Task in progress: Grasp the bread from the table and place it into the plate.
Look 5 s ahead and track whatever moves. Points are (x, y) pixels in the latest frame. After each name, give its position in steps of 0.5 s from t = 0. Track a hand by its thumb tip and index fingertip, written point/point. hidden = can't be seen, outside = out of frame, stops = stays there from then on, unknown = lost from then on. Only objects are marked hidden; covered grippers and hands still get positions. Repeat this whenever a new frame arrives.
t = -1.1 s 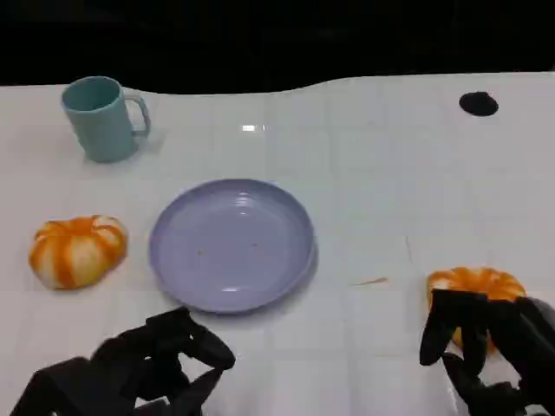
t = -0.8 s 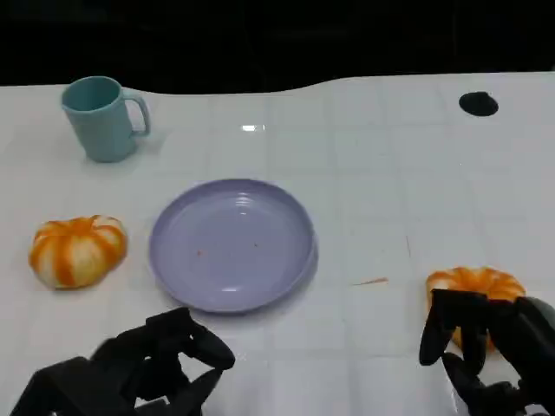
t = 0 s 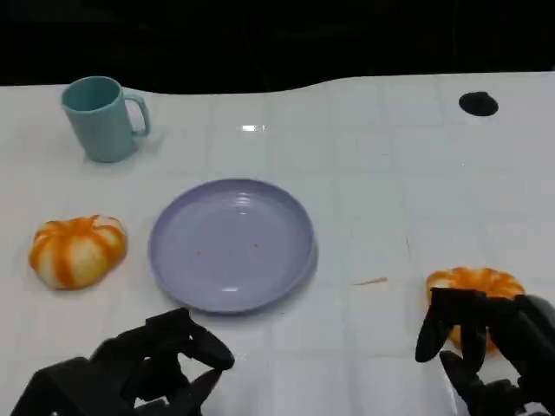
orange striped bread bun: (474, 309) (474, 309) (474, 309) (474, 309) (473, 307) (469, 302) (463, 289) (455, 269) (415, 247) (350, 232) (287, 226)
left robot hand: (218, 372)/(230, 363) (218, 372)/(230, 363) (218, 372)/(231, 363) (221, 371)/(234, 362) (223, 372)/(236, 364) (226, 374)/(239, 365) (229, 373)/(242, 365) (231, 372)/(244, 364) (234, 372)/(247, 364) (236, 373)/(249, 366) (238, 375)/(251, 367)
right robot hand: (443, 354)/(421, 357) (441, 353)/(411, 324) (473, 361)/(428, 276) (481, 369)/(436, 272) (475, 362)/(438, 279) (459, 339)/(435, 275) (443, 315)/(428, 267) (434, 303)/(422, 260) (395, 282)/(386, 241) (330, 268)/(321, 228) (268, 261)/(256, 222)

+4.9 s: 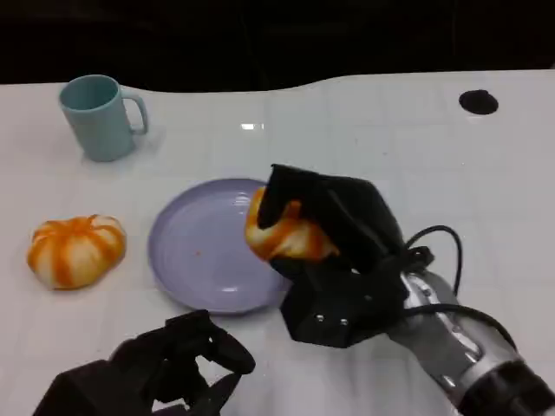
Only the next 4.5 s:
orange striped bread bun: (292, 227) (265, 222) (244, 264) stops
left robot hand: (238, 374)/(251, 367) (238, 375)/(251, 367) (238, 375)/(252, 367) (242, 374)/(256, 367) (241, 373)/(255, 366) (240, 374)/(254, 367) (236, 372)/(250, 365) (232, 371)/(246, 363) (229, 370)/(243, 362) (225, 371)/(239, 362)
right robot hand: (273, 262)/(263, 224) (247, 256)/(231, 215) (232, 267)/(209, 196) (258, 283)/(225, 203) (312, 315)/(279, 225) (363, 336)/(328, 272) (411, 343)/(380, 316) (451, 349)/(424, 354) (460, 355)/(436, 362) (460, 355)/(436, 361)

